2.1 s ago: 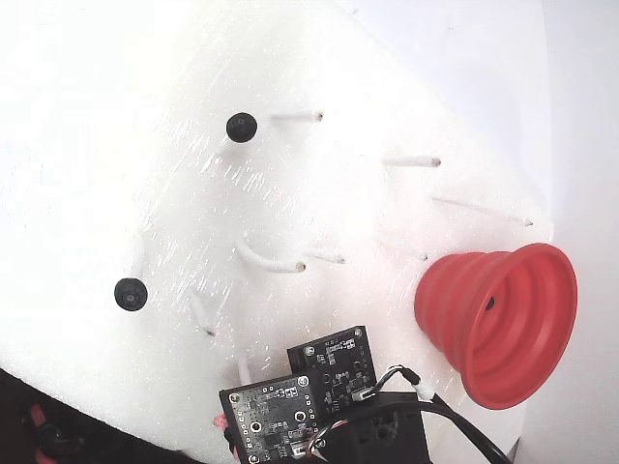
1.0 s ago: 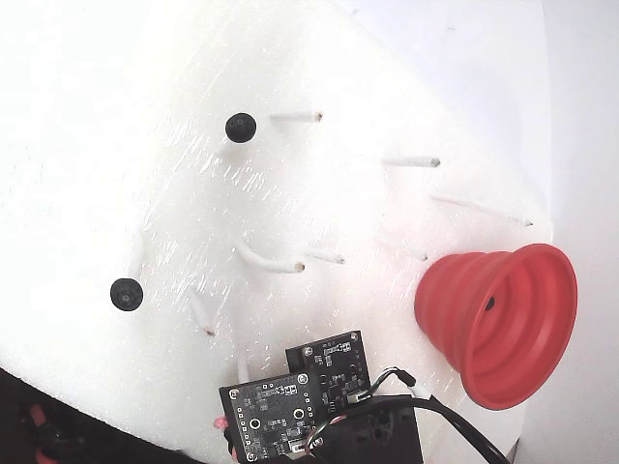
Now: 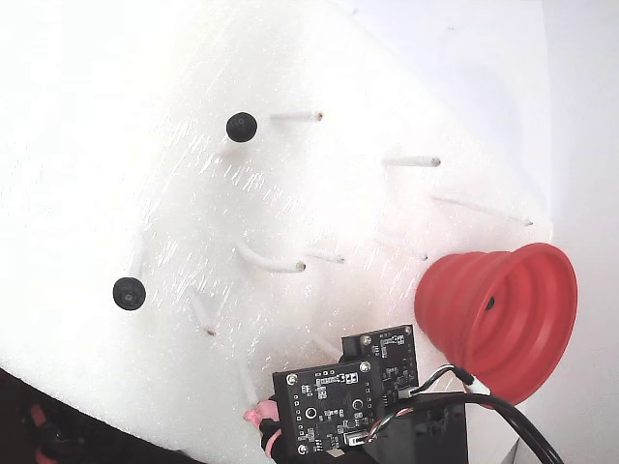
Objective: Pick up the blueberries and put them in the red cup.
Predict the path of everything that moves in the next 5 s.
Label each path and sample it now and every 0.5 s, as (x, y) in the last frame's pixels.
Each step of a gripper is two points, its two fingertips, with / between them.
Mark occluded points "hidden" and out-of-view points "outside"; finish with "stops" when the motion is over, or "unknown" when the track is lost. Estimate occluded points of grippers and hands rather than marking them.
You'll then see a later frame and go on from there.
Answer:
pink-tipped gripper: (263, 407)/(293, 402) (302, 390)/(331, 387) (340, 372)/(369, 372) (377, 358)/(405, 361) (410, 347)/(427, 348) (451, 337)/(465, 340) (476, 334)/(487, 338) (496, 330)/(505, 334) (494, 323)/(505, 328) (486, 313)/(502, 319) (462, 295)/(488, 301)

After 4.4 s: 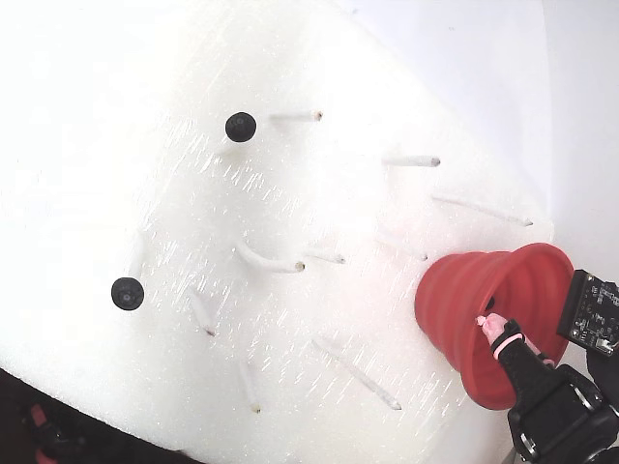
pink-tipped gripper: (491, 316)/(505, 323) (467, 299)/(491, 305) (443, 281)/(477, 287) (420, 266)/(460, 272) (377, 259)/(422, 261) (331, 244)/(379, 245) (286, 226)/(336, 227) (255, 207)/(308, 208) (243, 186)/(298, 188) (228, 167)/(283, 168) (225, 145)/(280, 147)

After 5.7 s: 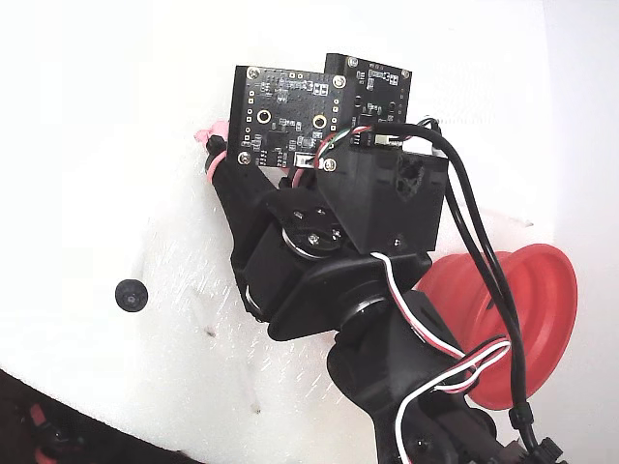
dark blueberry: hidden hidden hidden hidden hidden hidden hidden hidden (295, 139) (340, 162) (385, 194)
pink-tipped gripper: (216, 125)/(269, 127) (210, 120)/(262, 122) (206, 114)/(257, 115) (205, 108)/(255, 109) (209, 108)/(253, 110) (214, 108)/(253, 111) (228, 108)/(263, 114) (241, 108)/(273, 116) (263, 117)/(296, 127) (312, 140)/(348, 151) (357, 172)/(393, 183)

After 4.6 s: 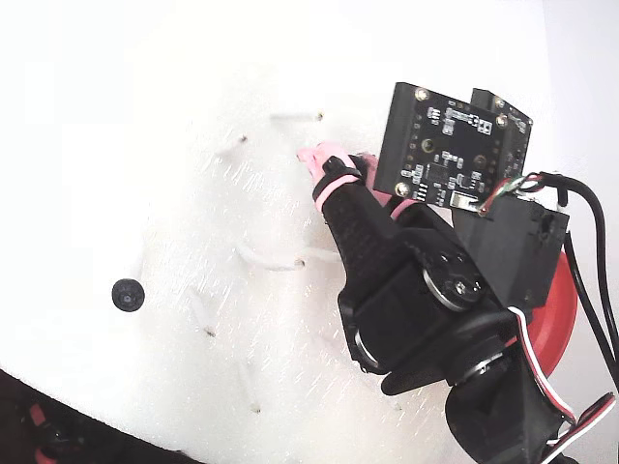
dark blueberry: (351, 168) (394, 200) (437, 232) hidden hidden hidden hidden hidden hidden hidden hidden
pink-tipped gripper: (323, 145)/(360, 157) (366, 178)/(401, 190) (408, 212)/(442, 223) (446, 240)/(474, 250) (476, 265)/(493, 273) (492, 288)/(505, 295) (501, 308)/(512, 314) (503, 315)/(513, 322) (502, 320)/(513, 327) (498, 323)/(510, 330) (477, 318)/(494, 326)

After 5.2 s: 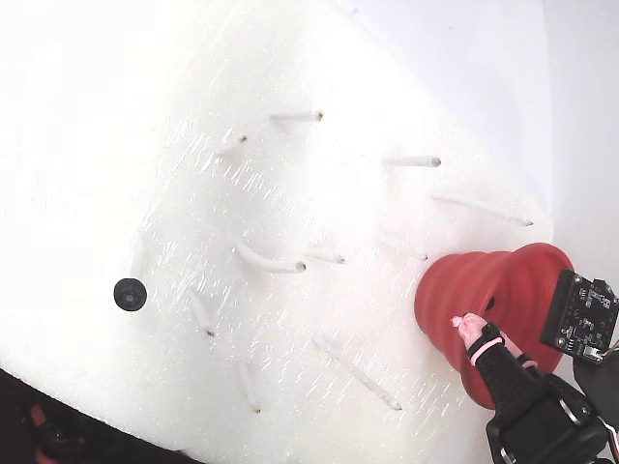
pink-tipped gripper: (469, 316)/(488, 324) (481, 317)/(503, 326) (471, 326)/(500, 331) (455, 341)/(488, 339) (364, 368)/(410, 354) (292, 379)/(349, 358) (242, 376)/(303, 352) (191, 375)/(253, 351) (155, 359)/(216, 336) (131, 347)/(193, 325) (117, 324)/(179, 303)

